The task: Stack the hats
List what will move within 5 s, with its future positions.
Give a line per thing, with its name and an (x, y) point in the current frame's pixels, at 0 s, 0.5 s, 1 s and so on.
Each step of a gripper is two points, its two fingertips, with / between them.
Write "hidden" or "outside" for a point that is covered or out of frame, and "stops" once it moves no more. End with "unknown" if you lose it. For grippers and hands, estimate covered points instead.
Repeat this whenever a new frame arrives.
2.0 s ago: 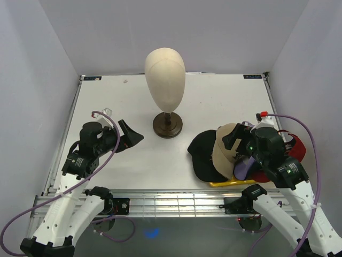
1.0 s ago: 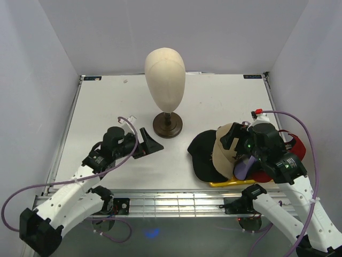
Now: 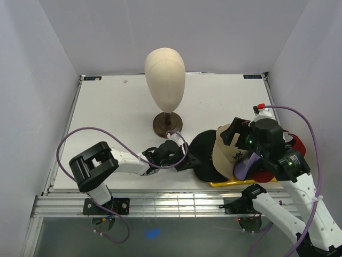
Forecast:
black cap with gold R: (211, 155) (216, 153) (219, 151) (221, 150) (222, 147) (224, 144) (230, 124) (233, 84) (211, 51) (184, 49) (164, 46)
tan cap with black R: (231, 150) (238, 150) (242, 150) stops
robot's left gripper: (193, 166)/(201, 162) (204, 160)/(204, 160) (209, 158)/(210, 158) (215, 163)/(218, 163) (219, 163)/(219, 163) (219, 160)/(219, 160) (219, 148)/(219, 148) (230, 106)/(230, 106) (205, 70)/(205, 70) (160, 57)/(160, 57) (153, 66)/(153, 66)
robot's right gripper: (222, 134)/(238, 136) (222, 134)/(239, 136) (223, 134)/(240, 137) (224, 136)/(241, 138) (224, 136)/(240, 139) (223, 134)/(239, 136) (226, 129)/(241, 132) (244, 116)/(259, 118) (230, 99)/(243, 101) (217, 92)/(230, 94) (210, 94)/(222, 96)

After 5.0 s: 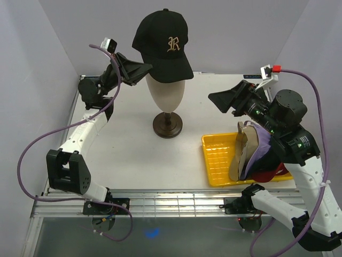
black cap with gold R: (163, 46) (165, 57) (166, 64) (165, 65) (163, 72) (162, 77) stops
robot's left gripper: (152, 66)/(152, 66) (153, 74)/(153, 74) (153, 81)/(153, 81) (151, 83)/(151, 83) (150, 90)/(150, 90) (147, 96)/(147, 95) (145, 99)/(143, 96) stops
robot's right gripper: (210, 94)/(222, 96) (209, 97)/(221, 99) (208, 100)/(221, 101) (209, 103)/(222, 105) (207, 106)/(220, 107) (206, 108)/(218, 109) (206, 111)/(218, 112) (198, 109)/(210, 110) (187, 103)/(194, 104) (183, 100)/(187, 102) (179, 102)/(182, 103)

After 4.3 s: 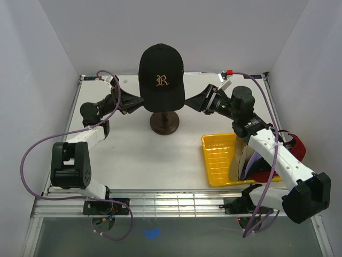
robot's left gripper: (145, 101)/(143, 99) (144, 99)/(143, 98) (144, 98)/(144, 98) (145, 99)/(144, 98) (145, 99)/(145, 98) (146, 100)/(145, 97) (145, 102)/(145, 95) (135, 91)/(138, 84) (160, 86)/(168, 85) (222, 135)/(234, 138) (229, 157)/(240, 160)
robot's right gripper: (184, 101)/(189, 102) (180, 102)/(184, 102) (178, 104)/(180, 104) (179, 105)/(182, 105) (181, 108)/(184, 108) (183, 110)/(186, 110) (183, 111)/(187, 111) (187, 113)/(191, 113) (215, 109)/(219, 109) (255, 112)/(259, 112) (255, 115)/(258, 115)

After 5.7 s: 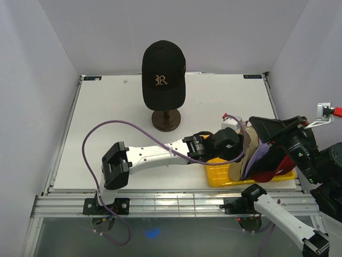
tan cap with black R: (244, 150) (244, 150) (242, 149) (239, 148) (237, 132) (237, 97) (231, 44) (194, 27) (177, 27) (173, 28) (169, 27)
robot's left gripper: (232, 152)/(243, 155) (239, 155)/(249, 158) (241, 159)/(242, 159) (237, 158)/(238, 158) (230, 148)/(231, 148) (225, 107)/(225, 107) (217, 57)/(217, 57) (178, 41)/(178, 40) (155, 43)/(155, 43) (151, 43)/(151, 42) (152, 46)/(151, 46)
robot's right gripper: (250, 116)/(255, 116) (249, 116)/(253, 117) (248, 117)/(252, 117) (248, 117)/(252, 117) (249, 116)/(253, 116) (260, 107)/(264, 107) (247, 102)/(251, 103) (207, 82)/(215, 83) (201, 52)/(208, 57) (201, 52)/(201, 60) (188, 56)/(188, 62)

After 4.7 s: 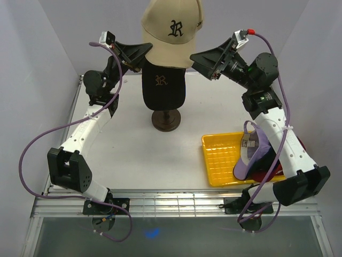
tan cap with black R: (172, 29) (167, 26) (164, 26) (165, 34) (165, 42) (163, 48) (163, 56) (163, 63) (163, 70) (164, 73) (164, 74)
robot's left gripper: (151, 43)/(151, 43) (150, 47)/(149, 47) (145, 47)/(145, 47) (147, 51)/(147, 51) (145, 59)/(145, 59) (144, 65)/(144, 65) (144, 73)/(144, 72) (146, 81)/(145, 81) (147, 88)/(147, 87) (147, 92)/(147, 91) (148, 94)/(147, 92)
robot's right gripper: (192, 55)/(192, 62) (186, 54)/(186, 56) (185, 47)/(184, 49) (184, 56)/(184, 58) (180, 63)/(180, 64) (179, 70)/(179, 71) (179, 76)/(179, 77) (180, 84)/(180, 85) (182, 92)/(182, 93) (182, 95)/(182, 96) (182, 95)/(182, 97)

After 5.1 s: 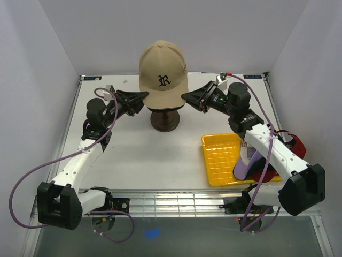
purple cap: (253, 150) (253, 150) (253, 150) (253, 150) (253, 150) (253, 150) (253, 150) (253, 150) (252, 150) (250, 148) (242, 125)
robot's left gripper: (149, 96)/(147, 92) (148, 98)/(145, 92) (149, 105)/(148, 99) (150, 109)/(149, 104) (149, 116)/(149, 111) (151, 92)/(154, 90) (224, 138)/(231, 140) (247, 153)/(256, 156) (247, 159)/(250, 160) (244, 158)/(244, 158) (233, 130)/(233, 130)
robot's right gripper: (183, 95)/(183, 97) (185, 96)/(187, 100) (187, 96)/(190, 101) (190, 95)/(194, 100) (194, 95)/(199, 100) (230, 100)/(238, 105) (252, 107)/(261, 113) (249, 107)/(258, 112) (243, 108)/(253, 114) (244, 107)/(253, 112) (245, 104)/(253, 110)

